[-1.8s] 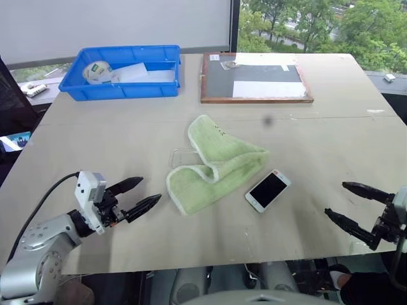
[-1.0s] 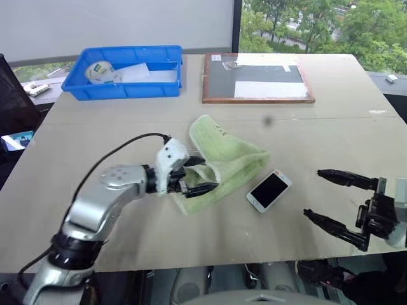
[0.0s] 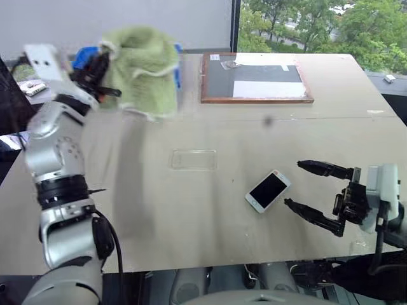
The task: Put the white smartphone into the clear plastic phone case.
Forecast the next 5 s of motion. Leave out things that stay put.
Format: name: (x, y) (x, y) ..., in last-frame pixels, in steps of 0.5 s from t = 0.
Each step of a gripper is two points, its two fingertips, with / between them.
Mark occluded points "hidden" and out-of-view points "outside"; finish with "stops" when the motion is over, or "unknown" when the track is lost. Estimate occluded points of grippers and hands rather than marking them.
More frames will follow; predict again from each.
green towel: (140, 72) (118, 105) (103, 125) (101, 126) (103, 126) (99, 126) (99, 126) (99, 126) (98, 127) (90, 131) (85, 134)
white smartphone: (268, 191) (269, 191) (269, 191) (268, 191) (270, 191) (268, 191) (268, 191) (265, 189) (263, 187) (258, 185) (255, 184)
clear plastic phone case: (193, 159) (195, 159) (195, 159) (195, 159) (195, 159) (193, 159) (193, 159) (193, 159) (193, 159) (187, 162) (183, 164)
left gripper: (107, 52)/(109, 55) (100, 93)/(116, 98) (126, 127)/(146, 139) (186, 149)/(199, 171) (200, 157)/(209, 181) (207, 161)/(216, 186) (214, 155)/(225, 179) (217, 156)/(228, 179) (214, 158)/(226, 180) (211, 159)/(223, 181) (210, 160)/(222, 182)
right gripper: (297, 163)/(284, 201) (294, 160)/(282, 198) (292, 155)/(280, 193) (293, 155)/(279, 189) (295, 171)/(279, 198) (312, 170)/(295, 192) (302, 173)/(286, 194) (295, 167)/(278, 183) (282, 167)/(262, 175) (268, 169)/(246, 172) (263, 169)/(242, 173)

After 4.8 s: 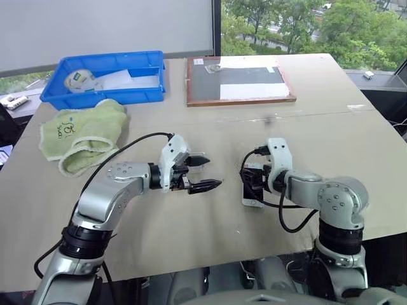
green towel: (85, 134) (84, 134) (84, 134) (90, 130) (97, 128) stops
white smartphone: (253, 185) (257, 182) (265, 176) (285, 160) (285, 165) stops
clear plastic phone case: (183, 163) (184, 164) (185, 165) (190, 163) (193, 161) (193, 161) (193, 160) (193, 159) (201, 163) (216, 168) (230, 174)
left gripper: (211, 160)/(223, 182) (208, 160)/(220, 181) (206, 159)/(218, 180) (202, 155)/(216, 175) (200, 156)/(214, 176) (200, 154)/(214, 176) (198, 156)/(212, 178) (195, 150)/(209, 171) (202, 154)/(213, 171) (216, 168)/(222, 179) (229, 181)/(232, 186)
right gripper: (263, 168)/(242, 172) (263, 169)/(243, 176) (266, 165)/(250, 177) (277, 143)/(271, 169) (278, 149)/(275, 175) (287, 155)/(281, 178) (289, 161)/(282, 174) (288, 159)/(282, 172) (288, 156)/(281, 176) (290, 156)/(280, 183) (291, 156)/(279, 190)

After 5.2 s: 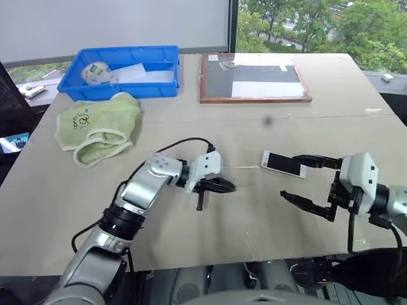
green towel: (99, 127) (100, 127) (100, 127) (98, 128) (94, 130) (92, 132) (91, 131) (89, 132) stops
white smartphone: (284, 164) (284, 164) (285, 164) (282, 163) (276, 160) (271, 158) (272, 157) (270, 157) (269, 155) stops
left gripper: (235, 186)/(236, 189) (221, 181)/(225, 195) (207, 177)/(213, 201) (199, 176)/(207, 205) (198, 176)/(206, 205) (198, 175)/(207, 203) (199, 172)/(208, 200) (200, 169)/(210, 197) (199, 167)/(209, 195) (194, 165)/(205, 192) (190, 163)/(202, 188)
right gripper: (292, 158)/(280, 193) (292, 156)/(282, 186) (293, 154)/(284, 179) (290, 155)/(284, 176) (283, 152)/(280, 169) (271, 149)/(272, 154) (274, 147)/(268, 167) (275, 147)/(267, 168) (274, 147)/(267, 164) (274, 145)/(265, 163) (273, 143)/(264, 162)

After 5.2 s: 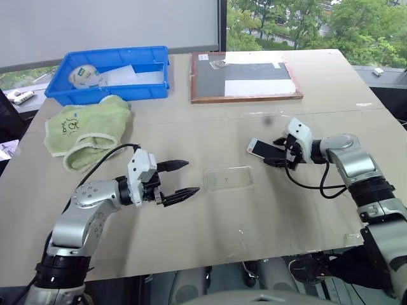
green towel: (88, 132) (88, 133) (88, 133) (88, 133) (88, 132) (88, 132) (89, 131) (91, 130) (85, 134) (77, 139) (72, 144)
white smartphone: (269, 152) (268, 154) (267, 155) (256, 161) (256, 160) (256, 158) (257, 157) (259, 156) (253, 156) (246, 156) (241, 157)
clear plastic phone case: (228, 179) (228, 179) (228, 180) (228, 180) (228, 180) (228, 179) (229, 179) (230, 179) (226, 179) (221, 180) (217, 180)
right gripper: (273, 142)/(263, 161) (271, 144)/(263, 162) (269, 147)/(263, 163) (252, 153)/(249, 158) (258, 150)/(251, 169) (259, 150)/(254, 169) (255, 147)/(250, 166) (249, 144)/(244, 164) (253, 144)/(248, 166) (249, 147)/(245, 166) (244, 153)/(241, 166)

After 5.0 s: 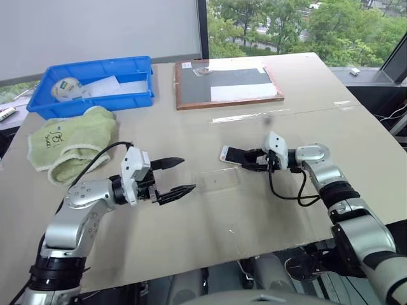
green towel: (72, 144) (79, 138) (81, 137) (86, 136) (87, 138) (81, 138) (84, 136) stops
white smartphone: (241, 157) (247, 156) (250, 157) (251, 158) (249, 161) (247, 157) (239, 168) (240, 179) (239, 180) stops
clear plastic phone case: (217, 180) (221, 180) (224, 181) (228, 181) stops
left gripper: (185, 159)/(196, 185) (186, 159)/(198, 185) (190, 160)/(201, 187) (195, 161)/(207, 188) (197, 162)/(209, 188) (194, 165)/(205, 191) (189, 169)/(200, 195) (184, 175)/(194, 201) (182, 176)/(192, 202) (182, 177)/(191, 203) (185, 175)/(195, 201)
right gripper: (244, 153)/(241, 166) (248, 149)/(244, 164) (252, 145)/(247, 167) (254, 148)/(249, 169) (253, 151)/(248, 169) (251, 148)/(245, 167) (243, 159)/(241, 178) (245, 168)/(246, 189) (244, 170)/(245, 191) (241, 170)/(242, 191) (238, 166)/(240, 183)

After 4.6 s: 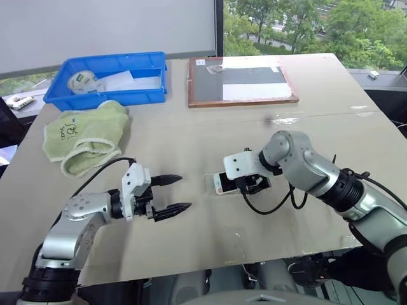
green towel: (86, 137) (86, 136) (86, 135) (85, 136) (85, 136) (85, 136) (88, 137) (89, 134) (92, 133) stops
white smartphone: (237, 181) (238, 180) (238, 180) (238, 184) (237, 186) (237, 187) (238, 187) (241, 188) (240, 187) (235, 185) (229, 181)
left gripper: (183, 177)/(193, 203) (186, 174)/(196, 200) (189, 172)/(198, 197) (192, 171)/(201, 197) (193, 173)/(203, 199) (188, 175)/(198, 201) (189, 175)/(197, 200) (192, 179)/(197, 193) (200, 184)/(200, 188) (205, 185)/(205, 188) (205, 183)/(205, 186)
right gripper: (241, 167)/(243, 194) (237, 166)/(239, 180) (233, 164)/(235, 166) (238, 166)/(239, 169) (231, 165)/(232, 169) (226, 181)/(227, 185) (225, 178)/(226, 182) (239, 168)/(239, 171) (260, 178)/(260, 181) (260, 183)/(260, 186) (252, 177)/(252, 180)

